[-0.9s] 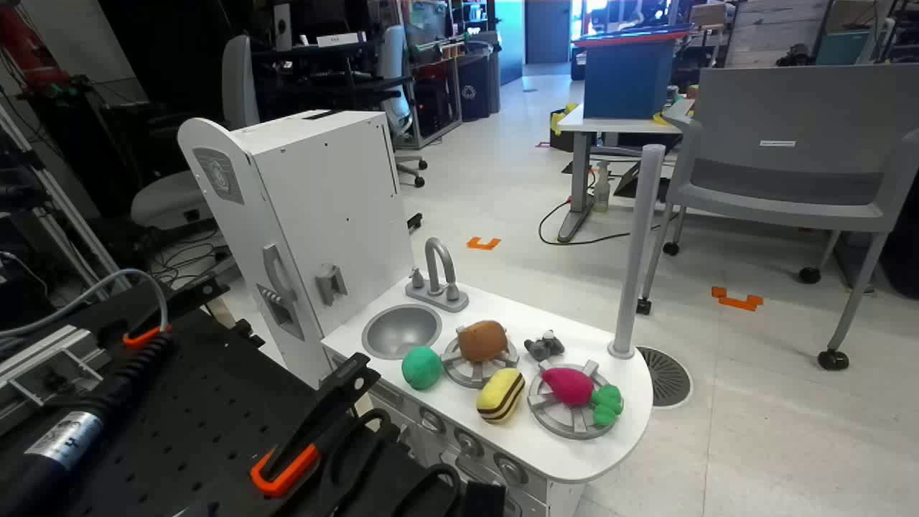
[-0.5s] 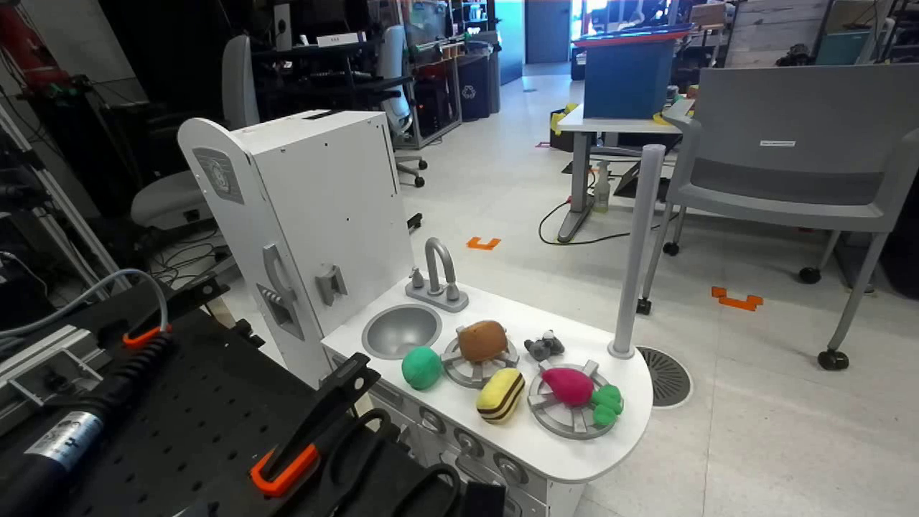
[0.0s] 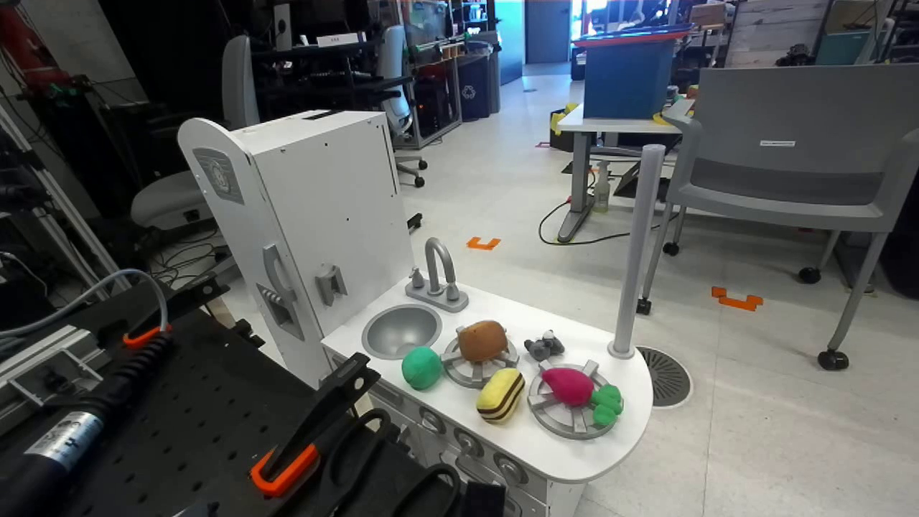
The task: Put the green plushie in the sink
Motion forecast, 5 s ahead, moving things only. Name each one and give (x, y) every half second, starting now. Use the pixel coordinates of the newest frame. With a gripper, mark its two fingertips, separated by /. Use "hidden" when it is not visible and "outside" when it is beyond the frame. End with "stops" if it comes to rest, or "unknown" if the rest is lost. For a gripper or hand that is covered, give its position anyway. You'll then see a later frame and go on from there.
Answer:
green plush ball: (421, 368) (421, 368) (421, 368) (421, 368) (421, 368) (421, 368) (417, 362) (410, 353) (381, 312) (382, 306) (391, 310)
gripper: outside (344, 4)/outside (434, 155)/(377, 145) (453, 267)/(404, 255) (444, 316)/(402, 303) (444, 346)/(405, 333) (439, 369)/(413, 359) (438, 374)/(425, 369) (394, 317)/(387, 314) (383, 295)/(376, 292) (402, 311)/(392, 308)

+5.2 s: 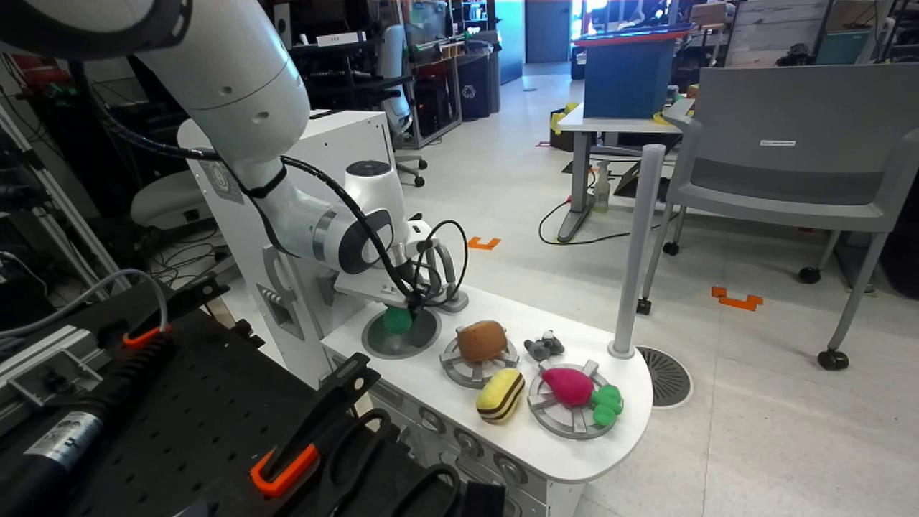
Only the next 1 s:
green plush ball: (398, 317) (396, 342) (396, 342)
gripper: (413, 317)/(395, 313) (427, 318)/(391, 311) (439, 336)/(402, 325)

